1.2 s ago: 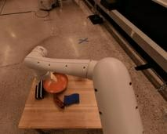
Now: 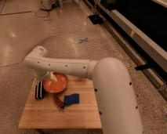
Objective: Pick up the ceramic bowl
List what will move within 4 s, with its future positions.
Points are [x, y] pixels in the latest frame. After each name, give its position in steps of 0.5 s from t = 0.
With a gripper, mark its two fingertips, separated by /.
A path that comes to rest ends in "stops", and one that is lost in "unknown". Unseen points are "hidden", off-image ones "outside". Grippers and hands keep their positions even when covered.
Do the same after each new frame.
orange ceramic bowl: [56, 83] [56, 83] [56, 83] [56, 83] [56, 83] [56, 83] [56, 83] [57, 81] [58, 78]
robot's right gripper: [54, 83]/[35, 85] [54, 83]/[35, 85] [57, 82]/[38, 85] [66, 82]/[49, 82] [71, 82]/[55, 82] [74, 83]/[60, 82] [69, 84]/[64, 84] [67, 82]/[66, 82] [68, 78]/[67, 78]

